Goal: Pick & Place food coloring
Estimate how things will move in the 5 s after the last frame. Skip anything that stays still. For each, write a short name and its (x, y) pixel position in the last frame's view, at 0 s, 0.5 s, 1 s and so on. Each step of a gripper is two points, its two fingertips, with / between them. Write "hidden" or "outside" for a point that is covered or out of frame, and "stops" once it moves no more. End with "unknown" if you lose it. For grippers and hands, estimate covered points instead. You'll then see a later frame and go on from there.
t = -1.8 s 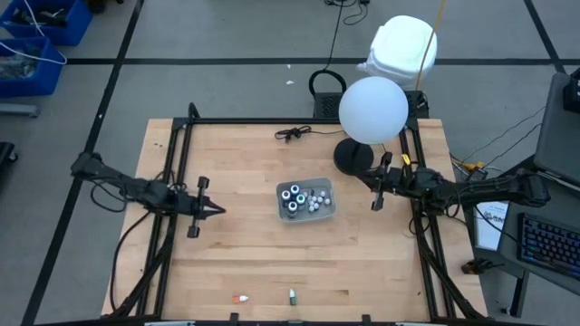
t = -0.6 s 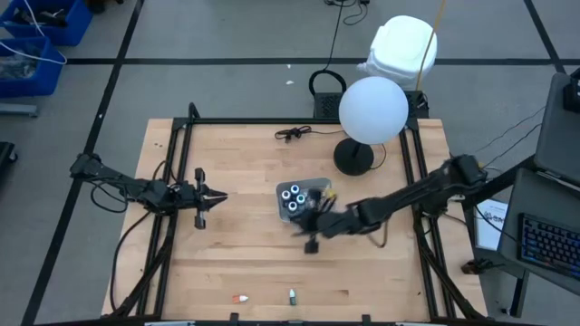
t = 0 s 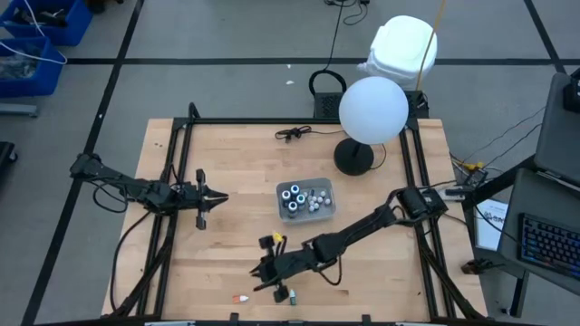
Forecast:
robot's left gripper: (229, 196)/(229, 199) (229, 196)/(230, 199) (229, 194)/(229, 197) (229, 194)/(229, 197) (230, 196)/(230, 198) (238, 212)/(238, 213) (264, 263)/(263, 263) (293, 289)/(282, 295) (299, 291)/(285, 297) (299, 297)/(285, 302) (296, 295)/(291, 297)
robot's right gripper: (251, 273)/(251, 272) (254, 289)/(251, 278) (294, 285)/(287, 277) (299, 289)/(291, 287) (295, 296)/(287, 294) (301, 281)/(301, 281) (329, 226)/(329, 225) stops

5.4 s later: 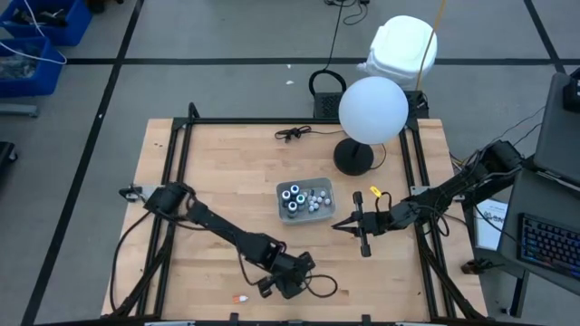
robot's left gripper: (299, 286)/(296, 288) (302, 247)/(299, 251) (314, 203)/(312, 206) (324, 179)/(320, 180) (326, 183)/(322, 183) (328, 198)/(325, 198) (330, 207)/(328, 210) (330, 212)/(329, 216) stops
robot's right gripper: (331, 227)/(331, 227) (331, 226)/(331, 226) (331, 224)/(331, 224) (348, 201)/(348, 201) (351, 204)/(351, 204) (350, 207)/(350, 206) (340, 218)/(344, 206) (337, 220)/(341, 210) (332, 223)/(335, 214) stops

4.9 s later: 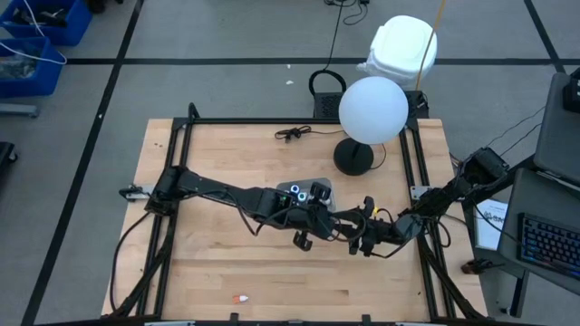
green food coloring bottle: (335, 220) (336, 223) (336, 230) (340, 236) (345, 242) stops
robot's left gripper: (332, 212)/(330, 216) (331, 212)/(330, 216) (329, 215)/(324, 229) (322, 264)/(309, 279) (338, 244)/(327, 257) (341, 232)/(331, 245) (344, 228)/(337, 242) (347, 226)/(340, 241) (346, 227)/(339, 241) (343, 236)/(340, 243) (344, 236)/(339, 246)
robot's right gripper: (329, 225)/(332, 216) (330, 222)/(331, 219) (332, 228)/(333, 224) (339, 247)/(340, 244) (346, 247)/(348, 246) (347, 241)/(349, 240) (347, 245)/(349, 245) (342, 238)/(345, 238) stops

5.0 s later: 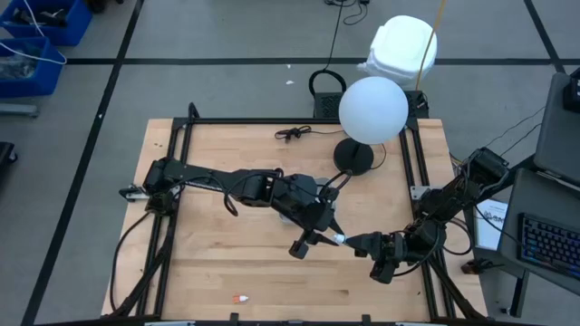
green food coloring bottle: (343, 240) (343, 239) (343, 238) (341, 237) (336, 233) (332, 228) (327, 223) hidden hidden hidden (306, 204)
robot's left gripper: (344, 236)/(339, 246) (346, 236)/(341, 246) (344, 236)/(342, 241) (344, 236)/(342, 241) (338, 229)/(336, 233) (328, 220)/(327, 225) (329, 220)/(328, 225) (329, 221)/(327, 226) (323, 204)/(322, 210) (319, 187)/(318, 191) (315, 190)/(315, 194)
robot's right gripper: (344, 240)/(346, 240) (342, 238)/(345, 237) (342, 238)/(345, 237) (341, 237)/(346, 235) (347, 233)/(353, 226) (359, 214)/(360, 210) (364, 220)/(364, 220) (361, 222)/(361, 222) (365, 210)/(365, 210) (357, 205)/(357, 205) (354, 195)/(354, 195)

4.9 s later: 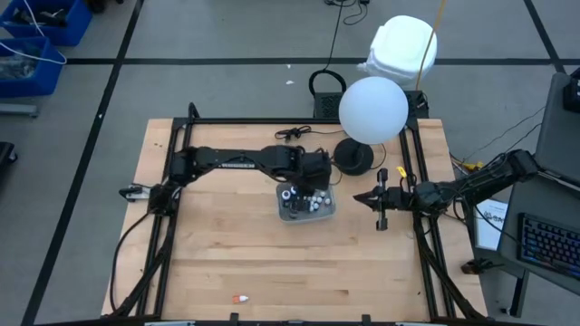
robot's left gripper: (315, 186)/(315, 190) (316, 189)/(315, 192) (322, 187)/(321, 191) (321, 185)/(319, 189) (324, 188)/(322, 191) (321, 187)/(319, 191) (322, 185)/(320, 191) (329, 180)/(327, 187) (237, 154)/(237, 155) (237, 199)/(237, 199) (237, 204)/(237, 204)

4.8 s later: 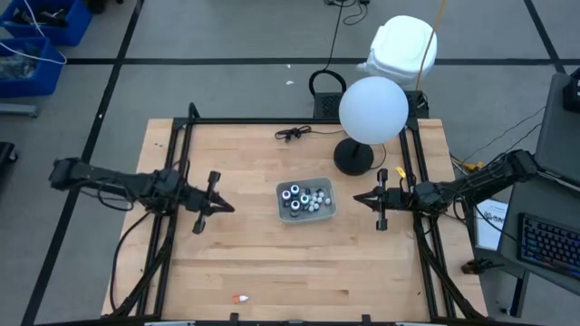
robot's left gripper: (236, 211)/(236, 211) (229, 192)/(229, 192) (227, 190)/(227, 190) (230, 193)/(230, 194) (231, 196)/(231, 197) (229, 198)/(229, 198) (230, 204)/(230, 204) (242, 220)/(242, 220) (241, 264)/(240, 275) (240, 289)/(240, 308) (237, 291)/(237, 309)

